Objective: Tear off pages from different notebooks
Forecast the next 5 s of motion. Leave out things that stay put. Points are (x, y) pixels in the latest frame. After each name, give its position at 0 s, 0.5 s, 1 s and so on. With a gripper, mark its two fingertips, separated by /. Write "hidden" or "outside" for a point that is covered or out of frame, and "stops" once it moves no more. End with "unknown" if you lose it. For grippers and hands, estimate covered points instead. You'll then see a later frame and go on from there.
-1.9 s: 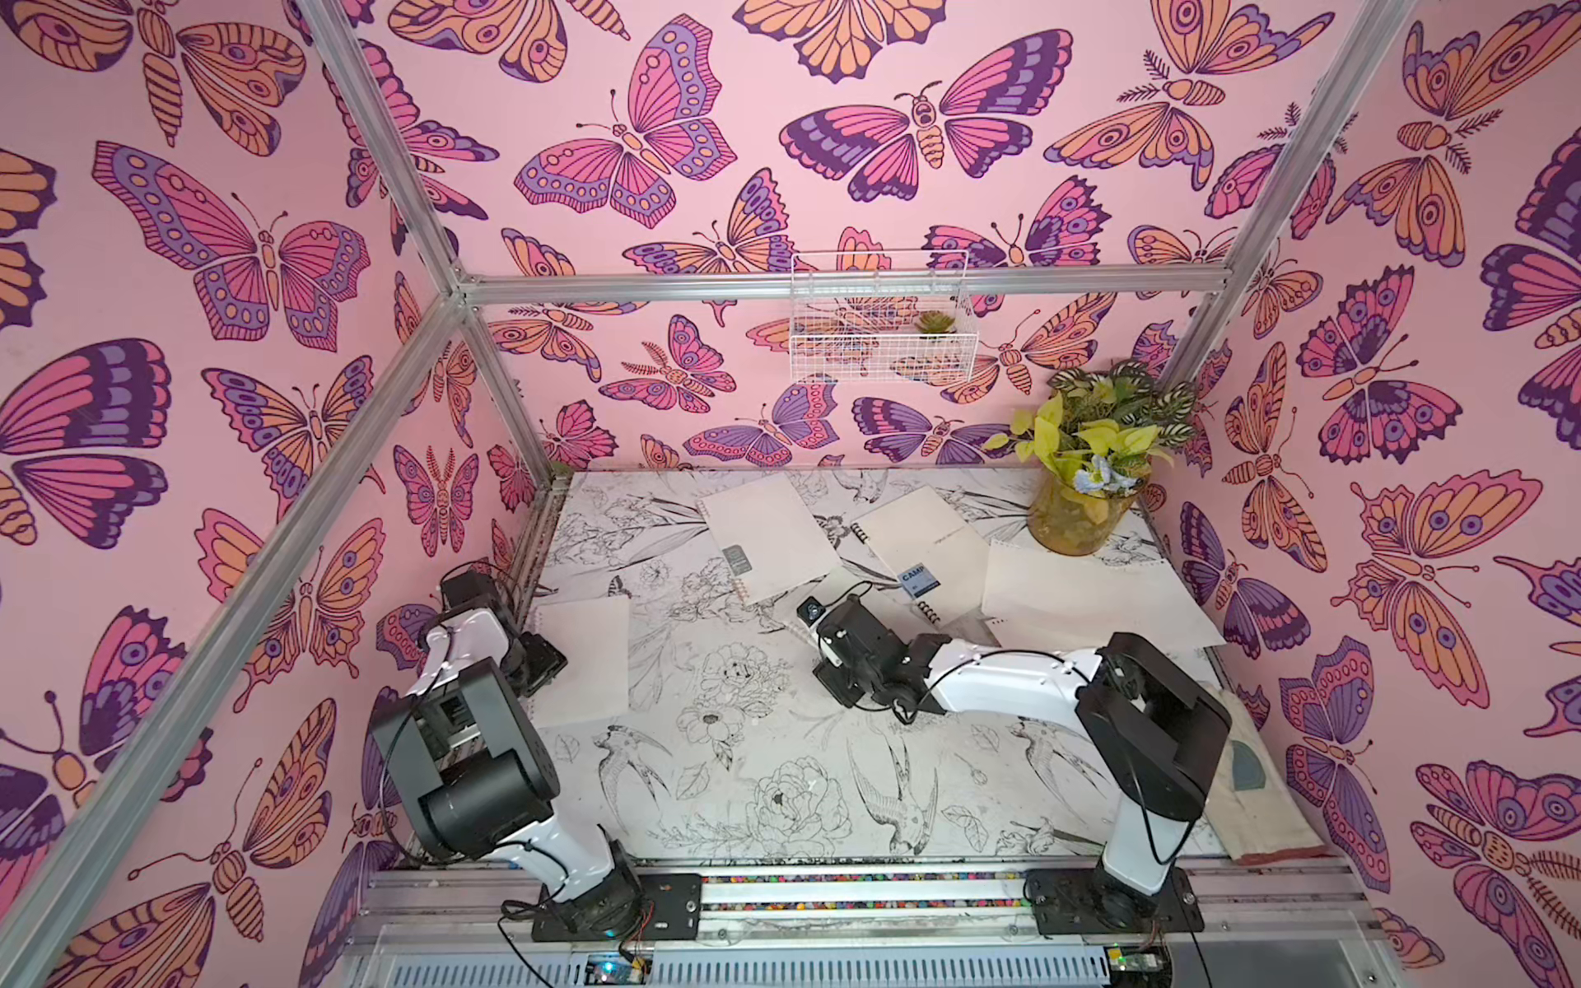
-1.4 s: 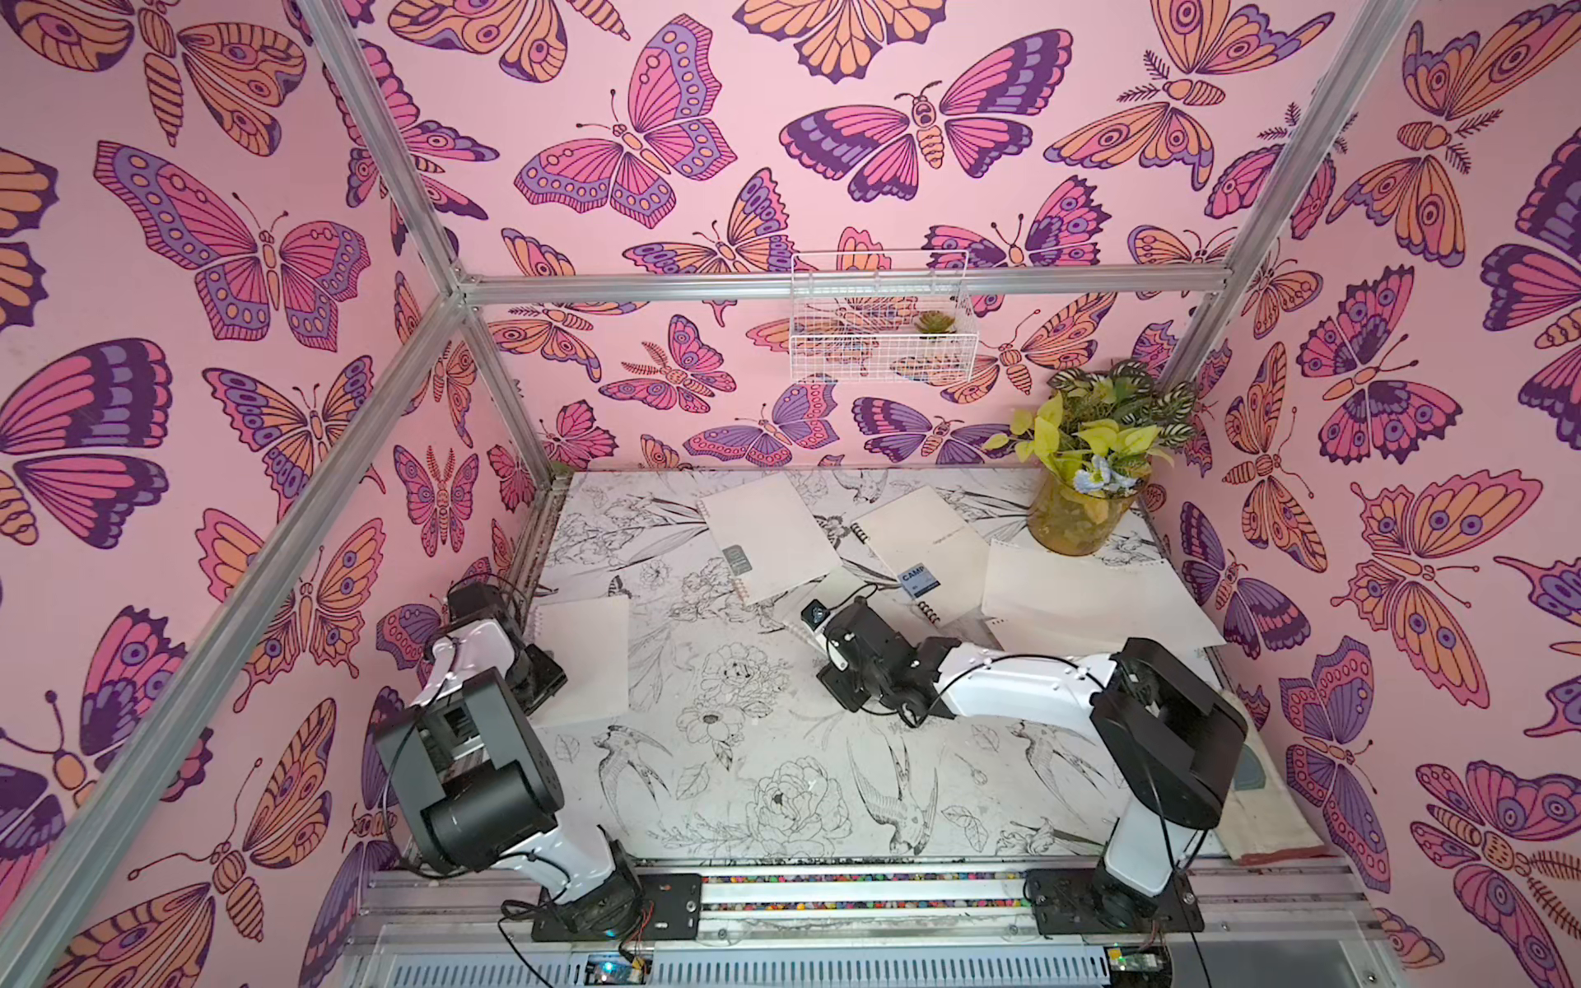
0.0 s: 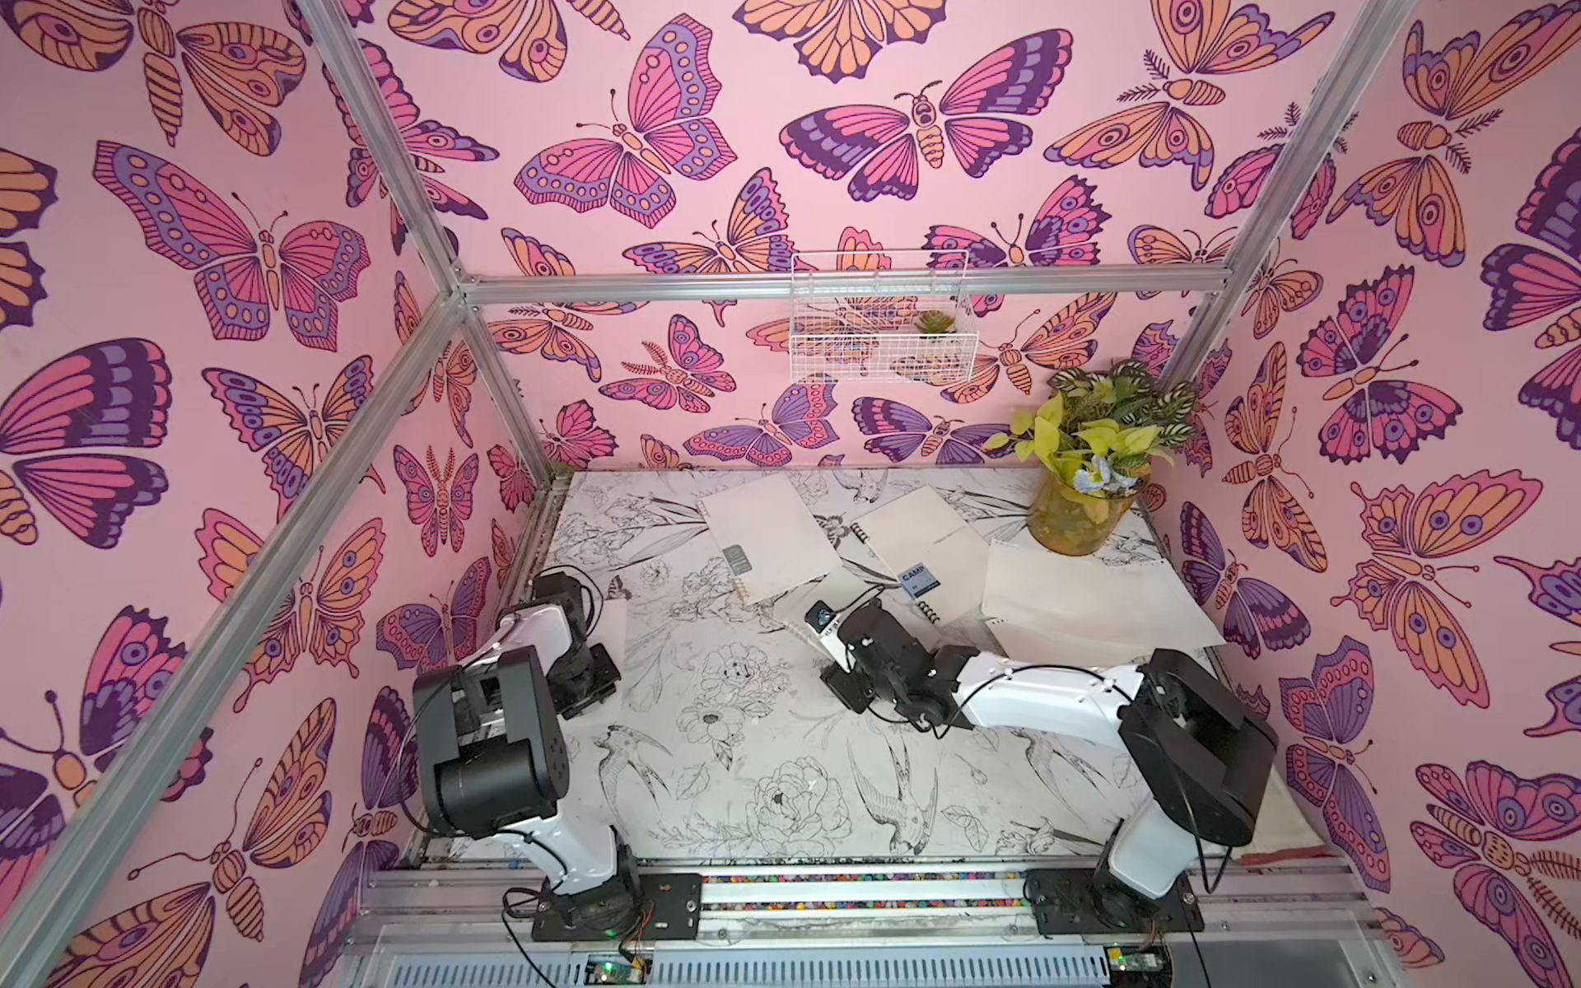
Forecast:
large cream paper sheet: (1067, 595) (1067, 595) (1067, 595) (1067, 595) (1067, 595) (1067, 595) (1067, 595) (1067, 595) (1067, 595) (1069, 590) (1081, 558)
robot's left gripper: (581, 712)/(601, 700) (493, 633)/(529, 608) (517, 633)/(540, 619) (541, 629)/(560, 619) (554, 632)/(575, 622) (518, 604)/(543, 596) (539, 621)/(557, 618) (535, 628)/(556, 625) (542, 622)/(562, 618) (511, 630)/(562, 588) (537, 627)/(575, 584)
robot's right gripper: (824, 673)/(847, 646) (823, 672)/(846, 645) (823, 674)/(846, 646) (825, 674)/(848, 645) (836, 668)/(860, 640) (837, 664)/(860, 636) (839, 665)/(863, 637) (840, 660)/(864, 632) (845, 656)/(870, 627) (830, 640)/(861, 607) (830, 650)/(859, 616)

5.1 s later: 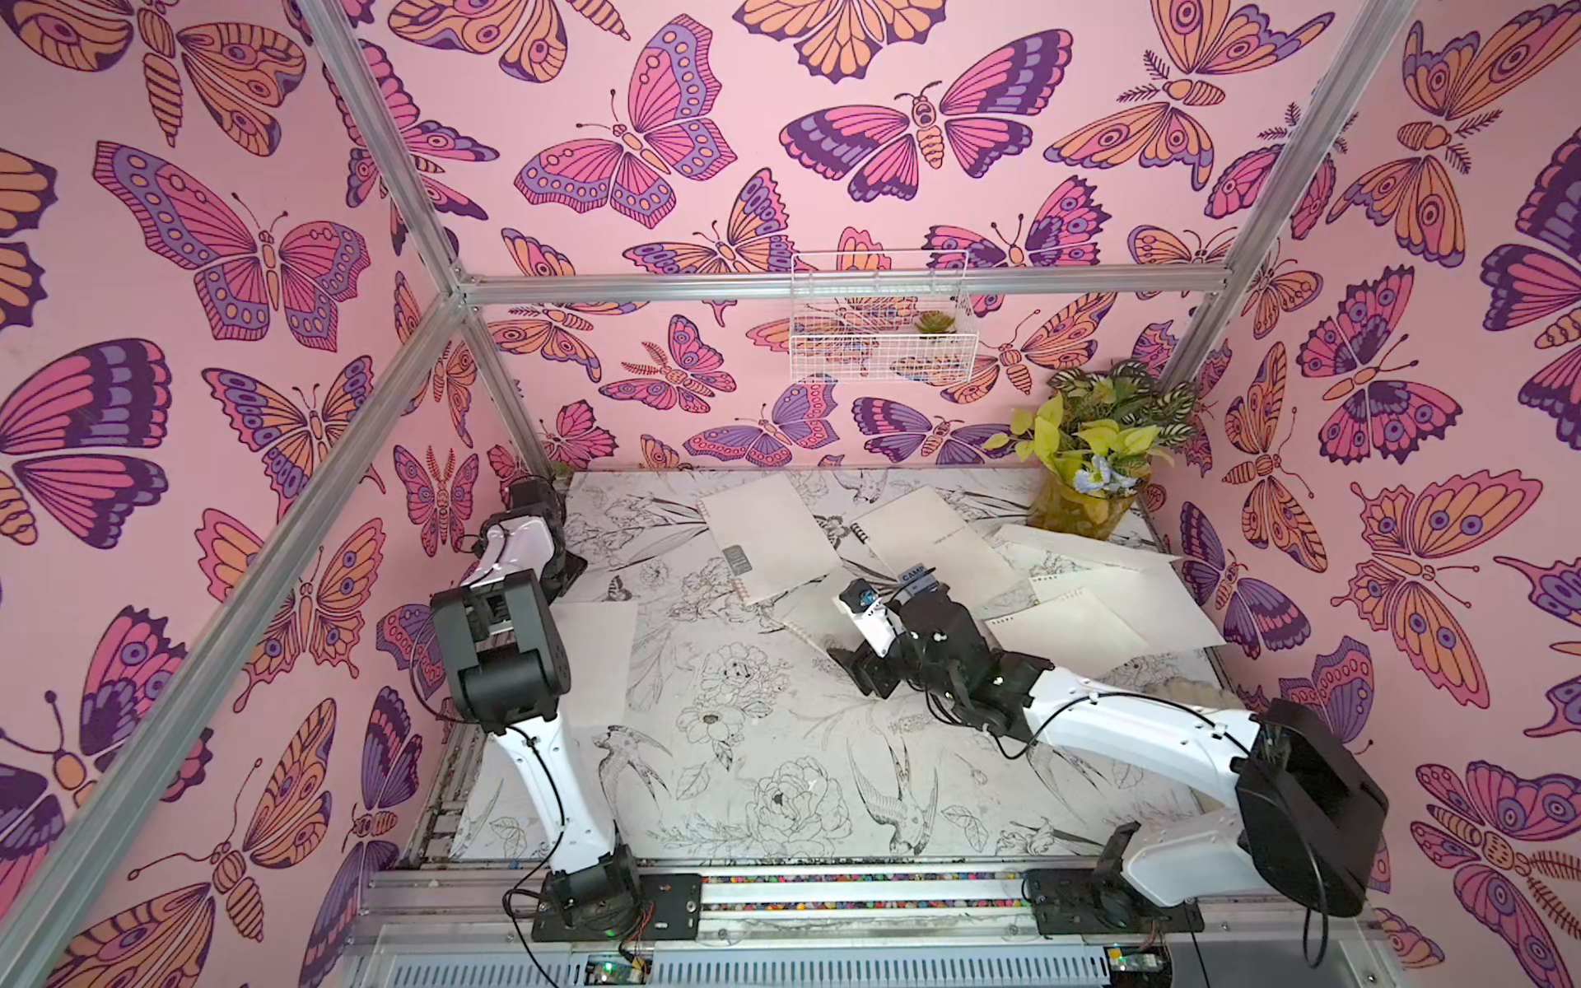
large cream paper sheet: (1084, 551) (1080, 514) stops
robot's left gripper: (532, 622)/(564, 583) (535, 609)/(576, 571) (582, 615)/(625, 575) (555, 629)/(585, 590) (546, 622)/(587, 584) (510, 640)/(555, 599) (492, 670)/(539, 622) (485, 671)/(532, 620) (528, 737)/(569, 681) (512, 719)/(540, 675) (521, 692)/(535, 674)
robot's right gripper: (830, 652)/(858, 617) (827, 656)/(855, 621) (823, 659)/(850, 624) (819, 665)/(844, 630) (788, 636)/(815, 600) (656, 651)/(679, 613) (593, 702)/(607, 654) (652, 704)/(659, 659) (741, 700)/(756, 657) stops

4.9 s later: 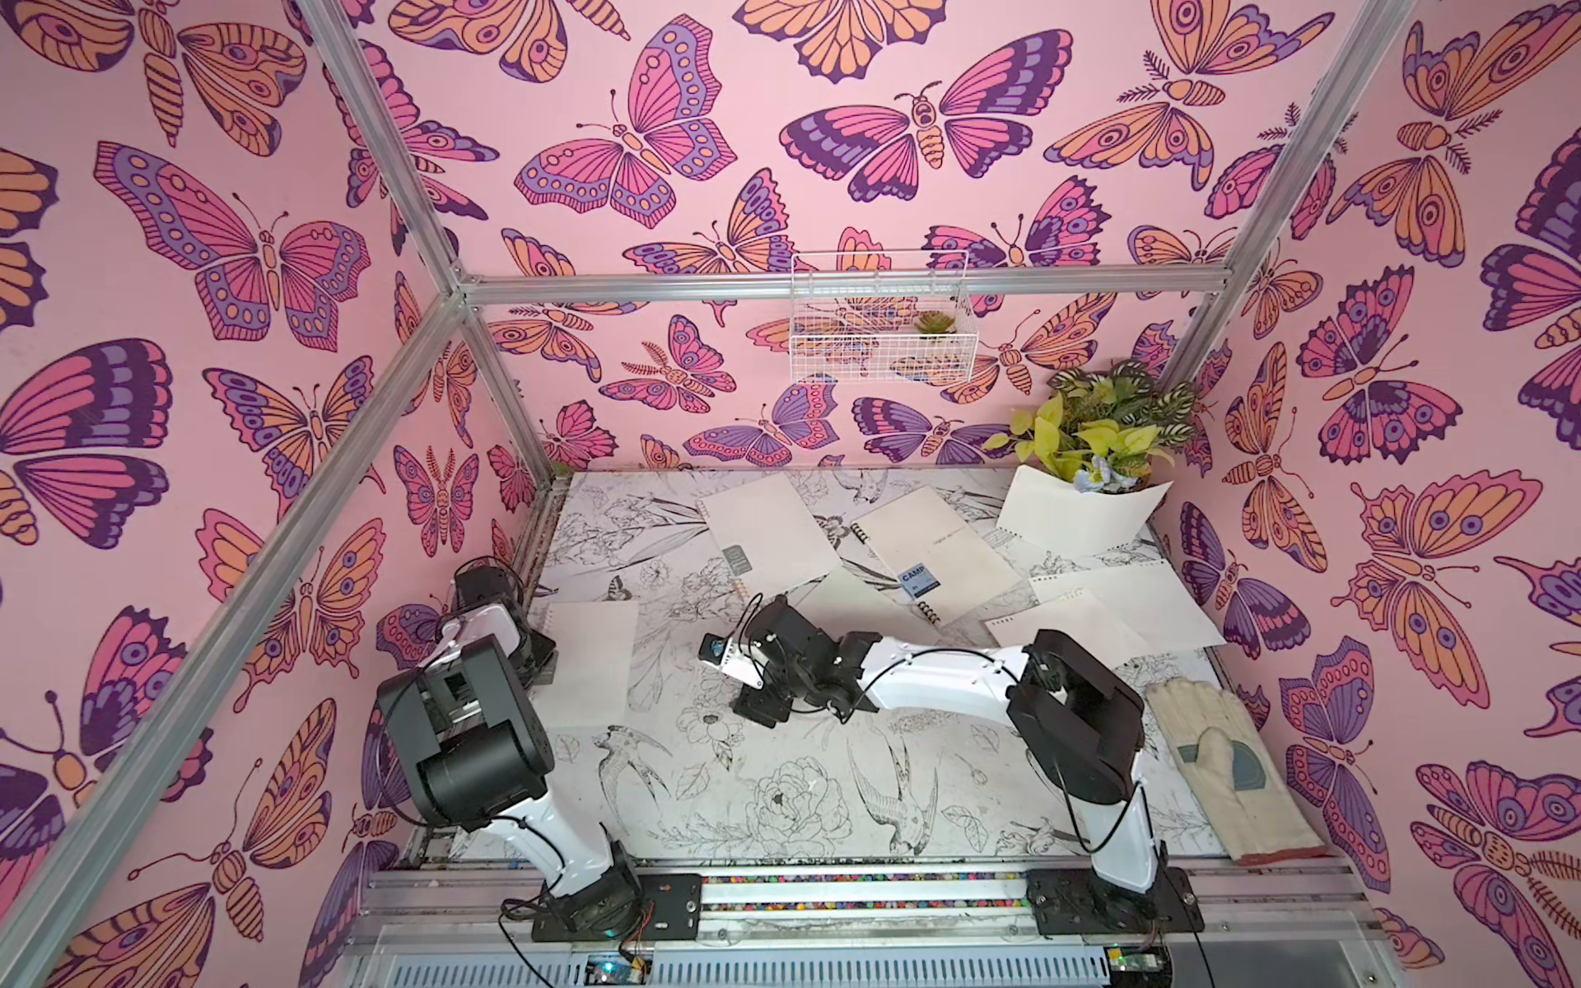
white spiral notebook: (583, 662) (588, 664) (622, 640) (654, 649) (722, 688) (756, 698) (762, 697) (757, 697) (750, 695) (753, 693) (769, 694)
robot's left gripper: (517, 692)/(533, 671) (534, 704)/(548, 689) (592, 685)/(607, 674) (629, 692)/(640, 685) (691, 734)/(701, 730) (713, 714)/(757, 704) (679, 693)/(735, 669) (692, 682)/(737, 657) (699, 676)/(741, 650) (705, 679)/(746, 652) (716, 682)/(753, 654)
robot's right gripper: (732, 705)/(746, 660) (740, 701)/(753, 655) (757, 680)/(776, 638) (770, 623)/(805, 596) (775, 630)/(811, 605) (825, 678)/(870, 659) (797, 692)/(840, 673) (778, 699)/(807, 685) (775, 706)/(794, 698) (771, 698)/(790, 692) (767, 663)/(784, 665)

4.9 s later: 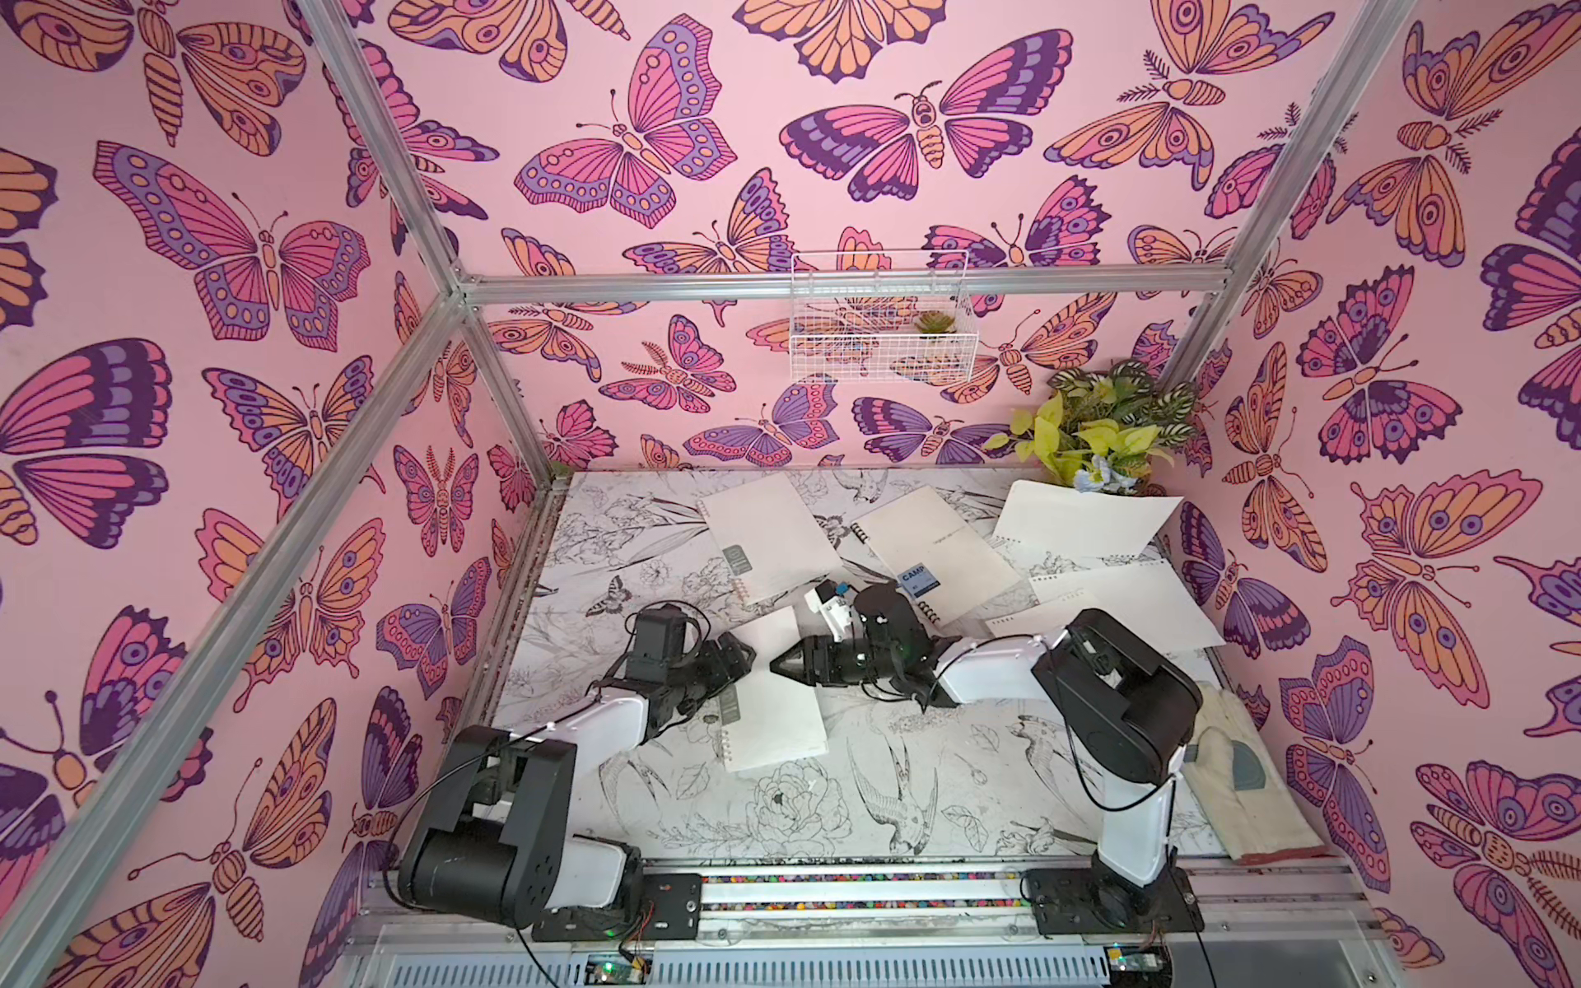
white spiral notebook: (768, 694) (770, 694) (769, 696) (754, 698) (739, 702) (737, 704) (739, 704) (739, 704) (746, 698) stops
large cream paper sheet: (1084, 521) (1084, 521) (1084, 523) (1084, 524) (1083, 537) (1074, 576) (1070, 593) stops
robot's left gripper: (716, 681)/(753, 653) (697, 687)/(733, 650) (678, 646)/(702, 607) (667, 640)/(686, 601) (664, 658)/(679, 621) (664, 670)/(681, 633) (665, 672)/(682, 636) (666, 672)/(683, 637) (668, 672)/(683, 642) (660, 666)/(672, 639) (667, 653)/(671, 642)
robot's right gripper: (771, 668)/(789, 670) (748, 665)/(763, 664) (706, 692)/(729, 674) (684, 724)/(703, 694) (675, 731)/(686, 710) (800, 711)/(833, 695) (800, 715)/(827, 705) (782, 705)/(807, 698) (781, 678)/(810, 678) (742, 682)/(767, 674) (745, 670)/(755, 665)

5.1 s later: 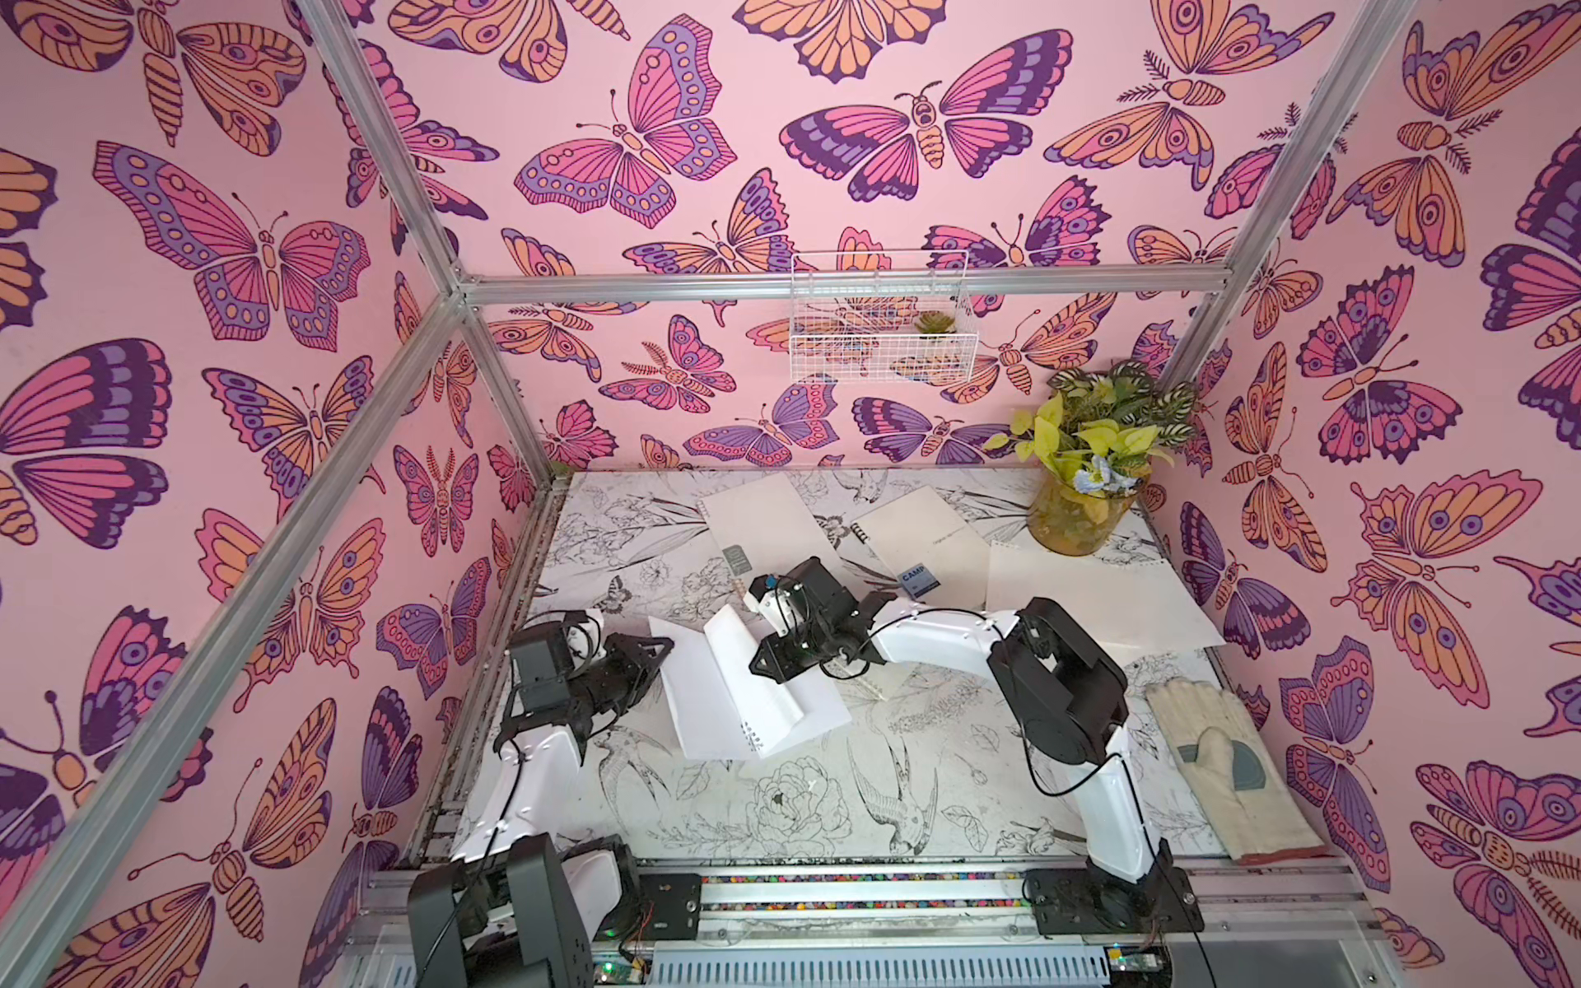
white spiral notebook: (748, 692) (748, 694) (748, 719) (736, 715) (723, 705) (709, 689) (714, 682) (718, 675) stops
white notebook page: (756, 679) (756, 687) (768, 736) (763, 743) (793, 729) (857, 676) (922, 664) (988, 652) (1040, 642) stops
robot's left gripper: (667, 651)/(670, 642) (668, 654)/(668, 653) (662, 670)/(662, 669) (654, 690)/(654, 689) (637, 685)/(637, 684) (609, 653)/(610, 653) (624, 593)/(631, 589) (684, 601)/(731, 597) (641, 619)/(700, 595) (602, 652)/(664, 641) (613, 613)/(673, 607)
robot's right gripper: (751, 670)/(756, 667) (743, 684)/(744, 683) (746, 729)/(747, 728) (768, 745)/(769, 745) (798, 744)/(798, 743) (867, 658)/(867, 657) (1033, 602)/(1037, 603) (1042, 614)/(1089, 623) (1037, 589)/(1099, 602) (1013, 609)/(1074, 610) (1034, 602)/(1096, 610)

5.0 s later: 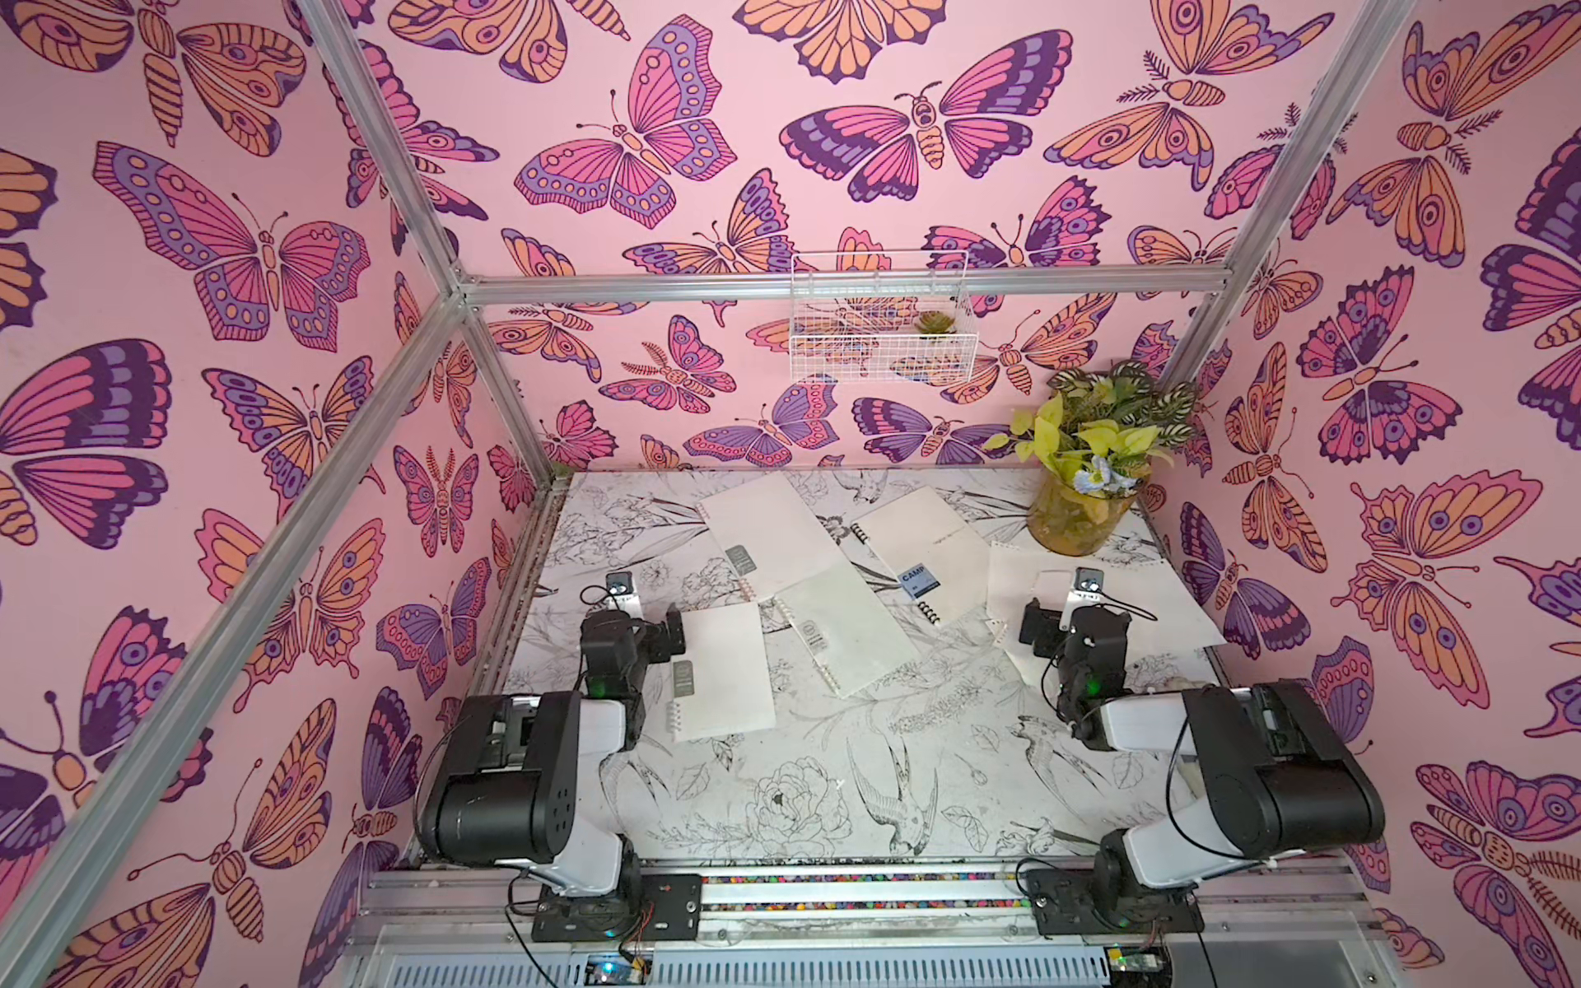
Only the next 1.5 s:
robot's right gripper: (1034, 602)/(1096, 610) (1036, 602)/(1097, 610) (1052, 576)/(1117, 587) (1042, 598)/(1104, 609)

